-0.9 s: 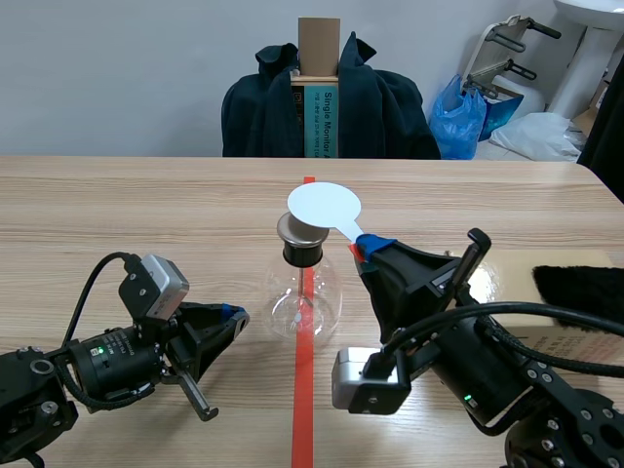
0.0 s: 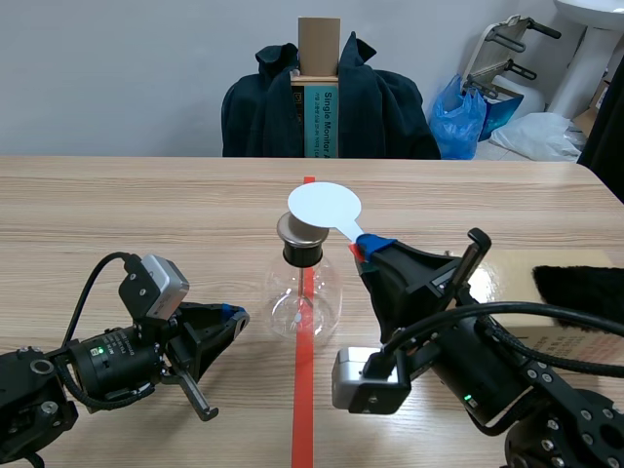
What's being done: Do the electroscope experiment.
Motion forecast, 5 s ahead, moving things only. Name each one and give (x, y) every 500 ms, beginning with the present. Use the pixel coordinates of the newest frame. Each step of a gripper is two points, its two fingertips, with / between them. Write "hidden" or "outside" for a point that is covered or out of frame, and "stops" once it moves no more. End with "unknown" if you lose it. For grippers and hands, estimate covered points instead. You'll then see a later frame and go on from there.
white plastic paddle with red tape: (330, 213) (382, 199) (356, 205) (331, 212) (332, 213) (365, 203) (378, 200) (358, 205) (338, 210) (370, 200) (432, 116)
robot's right gripper: (362, 250)/(362, 248) (404, 233)/(405, 232) (403, 234)/(403, 233) (360, 250)/(360, 249) (355, 253)/(355, 252) (397, 235)/(397, 234) (395, 236)/(395, 235) (352, 255)/(353, 253) (359, 251)/(359, 249) (398, 235)/(399, 233) (434, 177)/(434, 176)

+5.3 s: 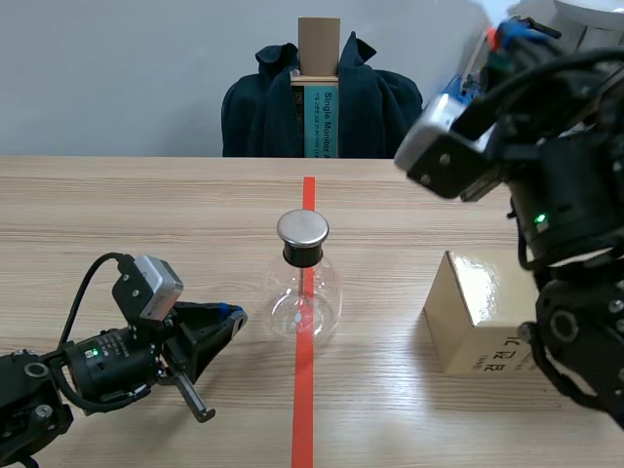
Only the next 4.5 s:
white plastic paddle with red tape: (485, 3) (507, 16) (520, 211) (508, 315) (506, 319) (508, 327) stops
robot's left gripper: (237, 312)/(237, 312) (176, 284)/(189, 300) (128, 251)/(171, 340) (121, 256)/(169, 352) (89, 218)/(162, 314) (89, 211)/(163, 307) (89, 212)/(163, 308) (91, 214)/(163, 316) (91, 215)/(163, 316) (94, 213)/(164, 321)
robot's right gripper: (509, 18)/(510, 16) (541, 82)/(543, 80) (551, 275)/(552, 273) (531, 360)/(532, 359) (529, 366)/(529, 365) (513, 399)/(552, 325) (552, 401)/outside (593, 195)/outside (516, 118)/outside (449, 164)/(575, 104)

